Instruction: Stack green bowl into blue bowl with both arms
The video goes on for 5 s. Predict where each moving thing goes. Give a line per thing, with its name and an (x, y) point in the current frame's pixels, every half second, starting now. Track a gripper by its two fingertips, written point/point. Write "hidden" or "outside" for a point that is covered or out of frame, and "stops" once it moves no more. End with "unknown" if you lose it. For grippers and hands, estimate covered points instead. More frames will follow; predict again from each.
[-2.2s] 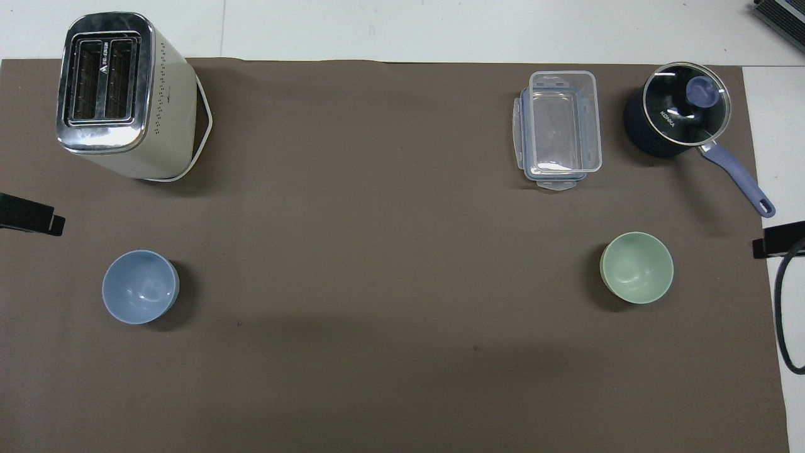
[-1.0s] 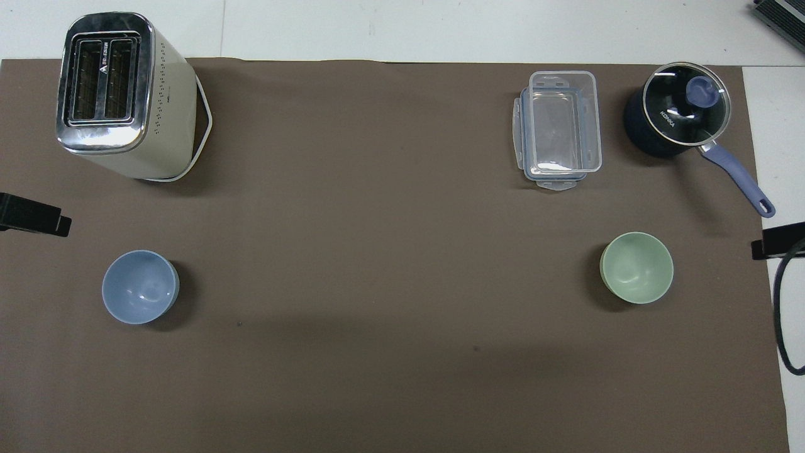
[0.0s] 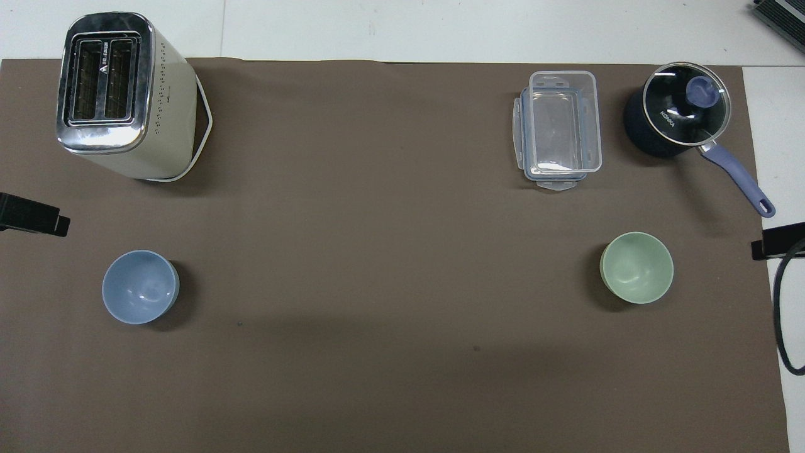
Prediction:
blue bowl: (140, 287) (140, 287) (140, 287) (140, 287) (140, 287) (140, 287) (140, 287) (140, 287) (143, 292) (148, 301) (187, 287)
robot's left gripper: (63, 224)/outside (63, 224)/outside (59, 225)/outside (63, 236)/(8, 227) (91, 259)/(49, 249) (98, 282)/(62, 271) (106, 285)/(70, 275) (122, 290)/(91, 282) (130, 289)/(120, 287) (130, 292)/(128, 292) (172, 268)/(170, 268)

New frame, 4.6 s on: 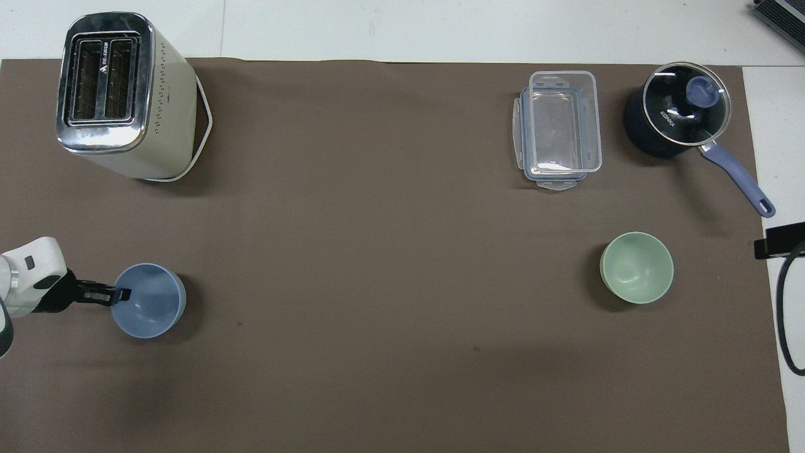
blue bowl: (148, 301) (196, 285) (324, 280) (372, 283) (398, 283) stops
robot's left gripper: (132, 290)/(130, 290) (189, 266)/(187, 266) (301, 279)/(299, 279) (365, 288)/(363, 288) (369, 283)/(367, 283) (385, 271)/(353, 274) (356, 242)/(308, 246) (243, 213)/(184, 215) (110, 195)/(42, 194) (93, 198)/(20, 195) (111, 206)/(35, 197)
robot's right gripper: outside/(762, 249) outside/(762, 249) outside/(762, 249) outside/(762, 249) outside/(762, 250) outside/(760, 251) (801, 244)/(730, 239) (726, 244)/(672, 243) (695, 240)/(648, 240) (692, 255)/(648, 260) (674, 260)/(651, 262)

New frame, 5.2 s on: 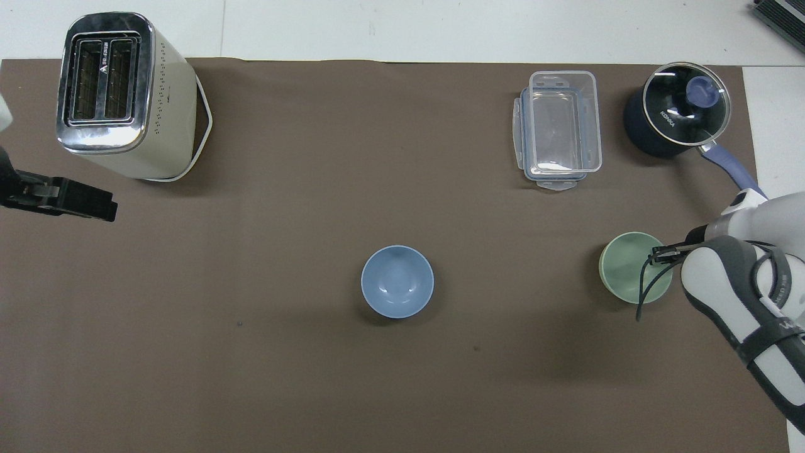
green bowl: (635, 268) (636, 252) (612, 239) (540, 240) (441, 250) (406, 268) (401, 274) (390, 279) (390, 280) (392, 281) (397, 282)
robot's right gripper: (665, 259)/(652, 260) (668, 250)/(666, 250) (641, 237)/(639, 237) (538, 236)/(535, 236) (464, 254)/(462, 254) (438, 272)/(436, 272) (439, 276)/(436, 276) (424, 280)/(422, 280) (426, 280)/(424, 280) (430, 281)/(427, 281) (443, 276)/(416, 276)

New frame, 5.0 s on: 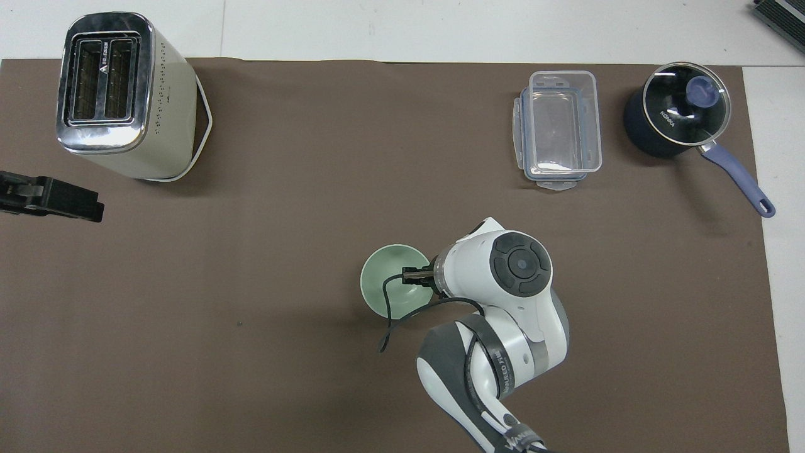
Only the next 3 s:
robot's right gripper: (444, 276)/(416, 275) (501, 239)/(454, 233) (599, 235)/(546, 222) (676, 262)/(616, 245) (758, 261)/(699, 248) outside/(771, 221) outside/(775, 227)

